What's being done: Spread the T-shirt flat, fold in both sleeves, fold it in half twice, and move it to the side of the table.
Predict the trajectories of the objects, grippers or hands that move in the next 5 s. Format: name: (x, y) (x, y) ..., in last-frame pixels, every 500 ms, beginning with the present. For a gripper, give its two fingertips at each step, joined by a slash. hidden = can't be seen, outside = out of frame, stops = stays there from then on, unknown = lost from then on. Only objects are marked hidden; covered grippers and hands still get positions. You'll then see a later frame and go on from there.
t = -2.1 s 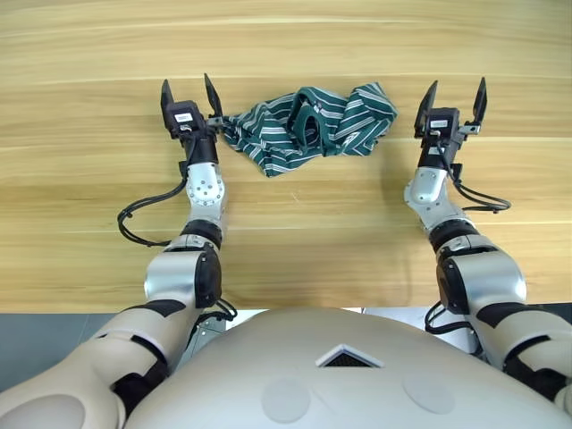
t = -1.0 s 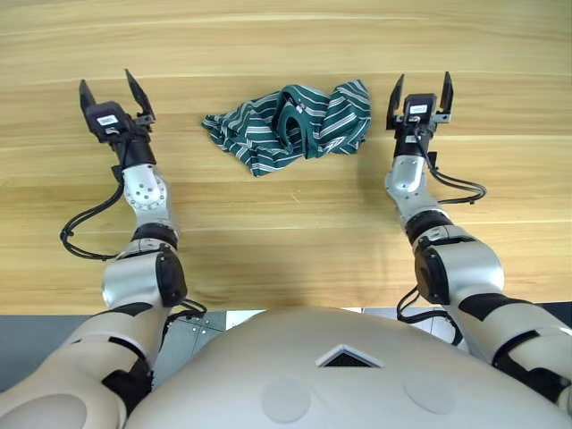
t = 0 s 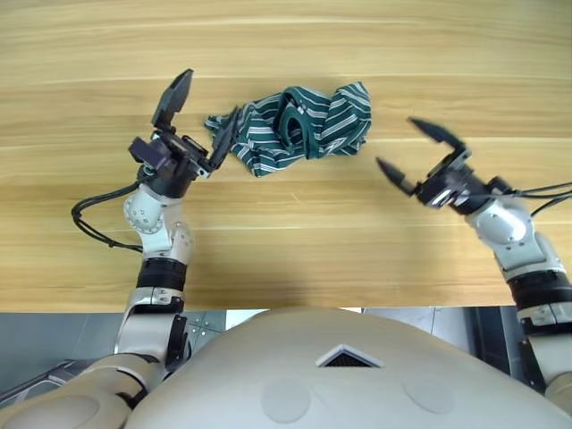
green striped T-shirt: (291, 127) (291, 127) (291, 127) (293, 127) (298, 126) (304, 120) (319, 102) (323, 98) stops
left gripper: (191, 70)/(238, 107) (204, 83)/(251, 110) (214, 83)/(254, 120) (218, 89)/(255, 124) (221, 90)/(256, 126) (257, 132)/(281, 165) (288, 131)/(310, 164) (301, 130)/(324, 161) (288, 114)/(319, 139) (277, 124)/(306, 143) (266, 134)/(292, 147)
right gripper: (376, 158)/(408, 118) (324, 163)/(334, 129) (322, 166)/(329, 144) (338, 143)/(339, 138) (363, 125)/(366, 120) (382, 79)/(387, 74) (409, 13)/(416, 11) (408, 0)/(416, 0) (406, 0)/(414, 0) (409, 0)/(417, 0) (412, 0)/(421, 0)

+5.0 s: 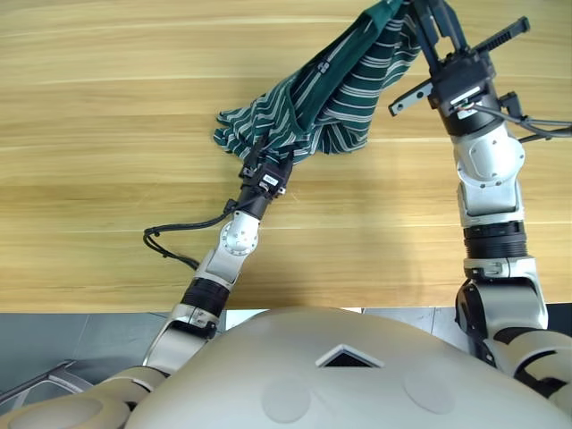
green striped T-shirt: (324, 97) (322, 100) (320, 104) (319, 106) (318, 108) (317, 107) (315, 99) stops
left gripper: (266, 134)/(292, 147) (272, 131)/(288, 139) (278, 128)/(283, 130) (277, 132)/(285, 137) (277, 135)/(287, 144) (275, 138)/(287, 149) (269, 133)/(280, 145) (268, 133)/(290, 161) (267, 125)/(283, 151) (266, 118)/(277, 141) (264, 117)/(270, 130)
right gripper: (412, 0)/(421, 0) (405, 4)/(413, 1) (399, 7)/(406, 3) (394, 11)/(400, 6) (388, 14)/(395, 10) (384, 14)/(390, 10) (380, 0)/(388, 0) (376, 0)/(384, 0) (374, 3)/(381, 1) stops

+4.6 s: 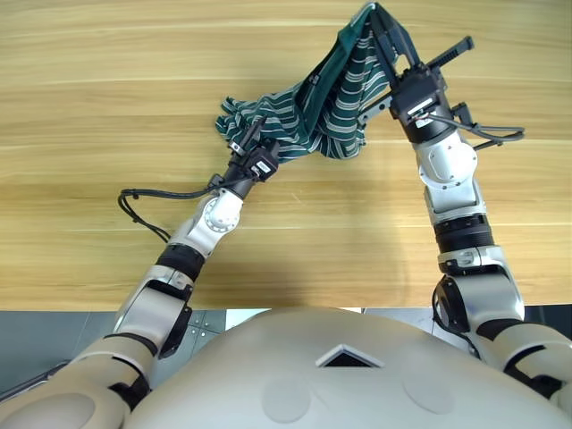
green striped T-shirt: (315, 102) (316, 102) (310, 111) (310, 92) (303, 82) (288, 92) (298, 127) (300, 135) (299, 131) (291, 165) (289, 173)
left gripper: (266, 116)/(275, 139) (263, 117)/(268, 128) (210, 95)/(215, 99) outside outside (215, 124)/(218, 128) (231, 207)/(242, 217) (188, 140)/(221, 165) (238, 97)/(247, 128) (240, 156)/(253, 183) (222, 57)/(242, 84)
right gripper: (371, 7)/(377, 3) (373, 6)/(380, 1) (426, 49)/(434, 45) outside outside (359, 159)/(361, 156) (369, 202)/(372, 199) (376, 204)/(385, 190) (362, 130)/(374, 111) (348, 32)/(362, 18) (307, 51)/(319, 30)

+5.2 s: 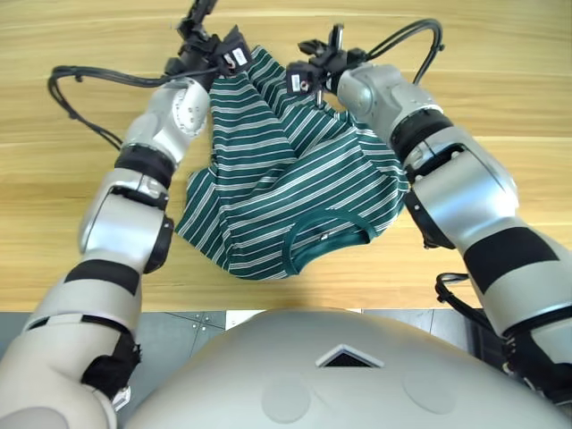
green striped T-shirt: (289, 173) (289, 173) (289, 171) (280, 161) (277, 156) (279, 152) (289, 148) (304, 146) (319, 145) (325, 145) (325, 146)
left gripper: (214, 0)/(237, 27) (228, 32)/(245, 65) (208, 70)/(225, 99) (183, 72)/(204, 100) (159, 30)/(184, 59) (90, 15)/(129, 23) (85, 55)/(122, 54) (141, 107)/(165, 118) (197, 159)/(207, 181) (215, 164)/(217, 194) (214, 156)/(215, 184)
right gripper: (288, 71)/(299, 45) (299, 99)/(310, 79) (326, 80)/(342, 66) (350, 23)/(372, 19) (331, 23)/(349, 13) (308, 76)/(319, 58) (347, 81)/(365, 67) (418, 47)/(450, 39) (488, 13)/(534, 11) (519, 0)/(566, 0) (521, 0)/(563, 0)

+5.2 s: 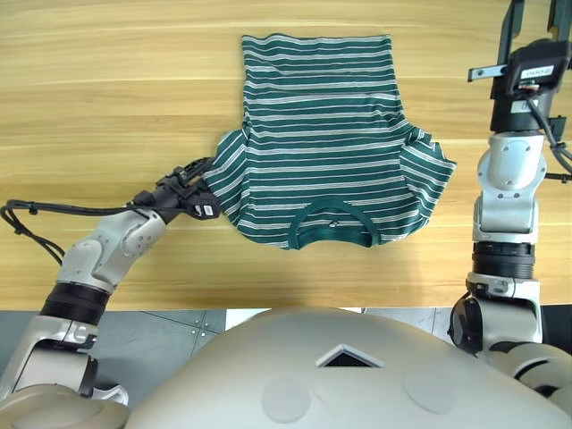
left gripper: (215, 158)/(217, 183) (213, 155)/(214, 164) (240, 156)/(240, 162) (273, 158)/(273, 164) (284, 158)/(290, 175) (260, 138)/(276, 163) (244, 130)/(264, 155) (241, 138)/(261, 162) (239, 137)/(258, 161) (237, 137)/(257, 160) (247, 140)/(265, 164)
right gripper: (521, 0)/(562, 0) (523, 0)/(563, 0) (516, 1)/(553, 0) (507, 2)/(540, 0) (502, 23)/(532, 14) (461, 137)/(477, 125) (435, 194)/(445, 175) (438, 175)/(449, 144) (448, 150)/(451, 143) (416, 136)/(418, 131) (387, 149)/(389, 144)

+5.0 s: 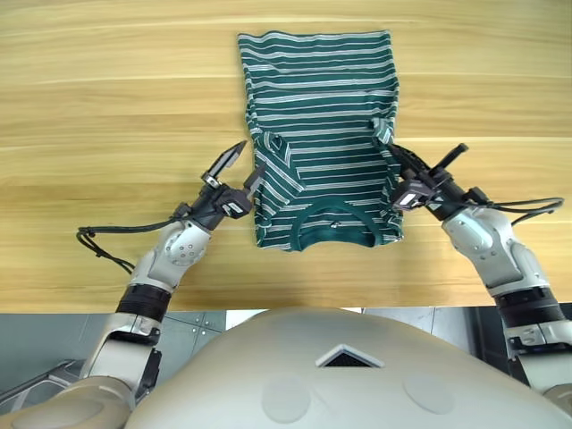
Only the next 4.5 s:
green striped T-shirt: (323, 139) (323, 139) (342, 144) (339, 149) stops
left gripper: (247, 140)/(265, 164) (251, 145)/(267, 168) (284, 163)/(290, 187) (288, 171)/(295, 194) (232, 189)/(235, 214) (237, 212)/(234, 236) (268, 219)/(260, 244) (277, 217)/(268, 240) (268, 219)/(264, 234) (265, 220)/(264, 226)
right gripper: (387, 149)/(389, 144) (360, 159)/(373, 139) (399, 172)/(411, 151) (400, 111)/(434, 80) (407, 200)/(420, 176) (408, 238)/(413, 216) (408, 236)/(412, 214) (405, 235)/(409, 213) (398, 236)/(402, 219) (396, 239)/(399, 227)

